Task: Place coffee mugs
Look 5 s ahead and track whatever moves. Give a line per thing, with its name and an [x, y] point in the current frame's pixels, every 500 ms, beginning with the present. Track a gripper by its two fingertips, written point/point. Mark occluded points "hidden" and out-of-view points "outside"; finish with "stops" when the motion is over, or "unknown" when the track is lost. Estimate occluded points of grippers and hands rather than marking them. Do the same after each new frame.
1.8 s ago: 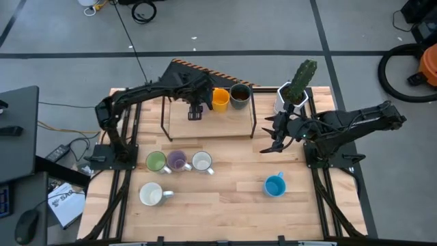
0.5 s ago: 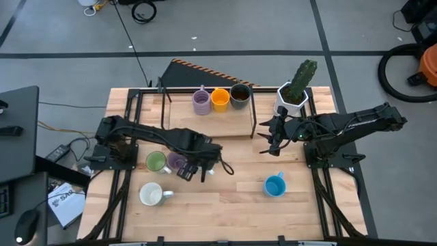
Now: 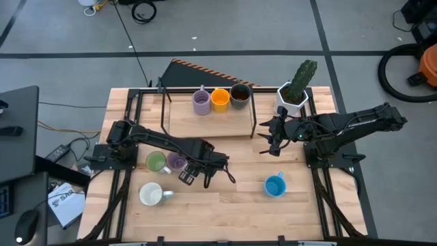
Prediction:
white patterned mug: hidden hidden hidden hidden [213, 160] [214, 159] [213, 159] [213, 159] [212, 159] hidden [186, 121]
robot's left gripper: [200, 164]/[197, 169] [206, 166]/[206, 167] [216, 164]/[216, 165] [219, 165]/[219, 171] [208, 156]/[202, 160] [212, 155]/[206, 157] [211, 155]/[205, 156] [211, 155]/[206, 157] [207, 162]/[206, 163] [195, 150]/[195, 150] [189, 130]/[190, 131]

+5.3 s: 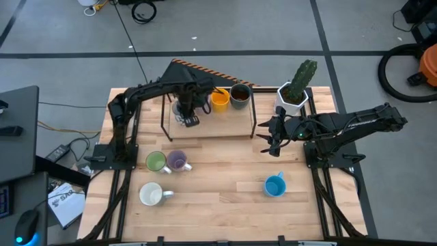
white patterned mug: [181, 111] [178, 101] [178, 99] [179, 100] [180, 100] hidden hidden hidden hidden [180, 100] [180, 100]
robot's left gripper: [185, 119]/[186, 120] [182, 107]/[183, 108] [183, 103]/[183, 104] [184, 104]/[184, 105] [184, 106]/[185, 109] [179, 104]/[181, 109] [192, 119]/[192, 125] [188, 151]/[191, 158] [185, 153]/[188, 159] [182, 160]/[186, 165] [178, 164]/[182, 169]

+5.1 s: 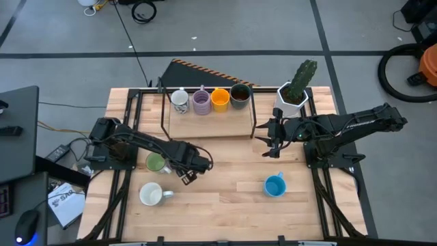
robot's left gripper: [178, 164]/[181, 169] [183, 167]/[183, 167] [182, 154]/[181, 155] [179, 133]/[179, 134] [178, 129]/[178, 130] [181, 128]/[181, 129] [181, 128]/[181, 129] [179, 125]/[178, 130] [187, 116]/[187, 123] [194, 120]/[193, 127] [196, 121]/[195, 128]

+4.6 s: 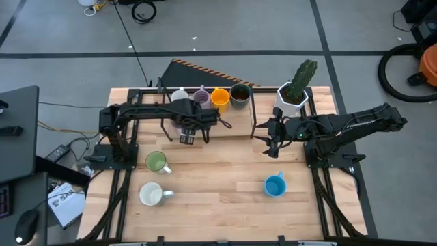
blue mug: [274, 185] [274, 185] [274, 185] [274, 185] hidden hidden hidden hidden [278, 193] [279, 197] [275, 205]
robot's left gripper: [192, 120]/[191, 127] [199, 125]/[199, 132] [211, 144]/[210, 151] [214, 148]/[212, 155] [211, 151]/[210, 158] [211, 164]/[211, 171] [211, 168]/[211, 175] stops
robot's right gripper: [253, 136]/[255, 128] [253, 136]/[255, 128] [255, 149]/[255, 141] [263, 169]/[261, 161] [271, 185]/[268, 178] [279, 195]/[276, 188] [275, 174]/[273, 167] [275, 173]/[273, 167] [287, 189]/[286, 182] [292, 198]/[292, 191] [287, 215]/[287, 208]

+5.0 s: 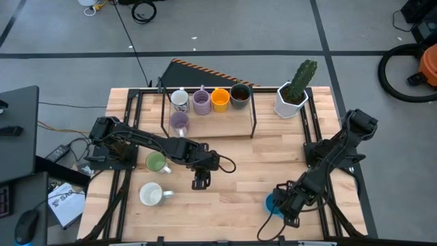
blue mug: [275, 205] [268, 206] [270, 206] [273, 203] hidden hidden hidden hidden [238, 117] stops
robot's left gripper: [210, 168]/[210, 175] [210, 168]/[210, 175] [208, 168]/[208, 175] [208, 169]/[208, 175] [211, 167]/[210, 174] [203, 150]/[202, 157] [193, 132]/[193, 140] [185, 129]/[185, 137] stops
robot's right gripper: [287, 215]/[287, 208] [284, 215]/[284, 208] [279, 217]/[277, 210] [279, 211]/[277, 206] [266, 193]/[266, 192] [245, 160]/[245, 159] [237, 138]/[237, 137] [239, 127]/[238, 126] [241, 126]/[240, 124] [244, 122]/[242, 116] [238, 128]/[236, 121]

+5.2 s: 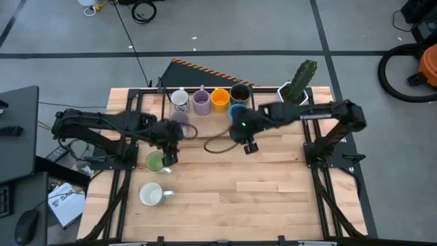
white mug with green interior: [157, 163] [157, 163] hidden hidden hidden [197, 167] [208, 142] [201, 126] [198, 119] stops
robot's left gripper: [179, 143]/[181, 150] [173, 161]/[177, 166] [165, 162]/[169, 166] [162, 163]/[166, 167] [169, 169]/[169, 170] [197, 172]/[198, 172] [211, 147]/[211, 147] [206, 129]/[206, 130] [202, 126]/[202, 126] [200, 124]/[202, 129] [205, 145]/[206, 152]
robot's right gripper: [235, 138]/[232, 131] [236, 150]/[234, 143] [236, 155]/[234, 147] [238, 161]/[236, 154] [245, 159]/[243, 151] [255, 150]/[256, 143] [259, 151]/[259, 143] stops

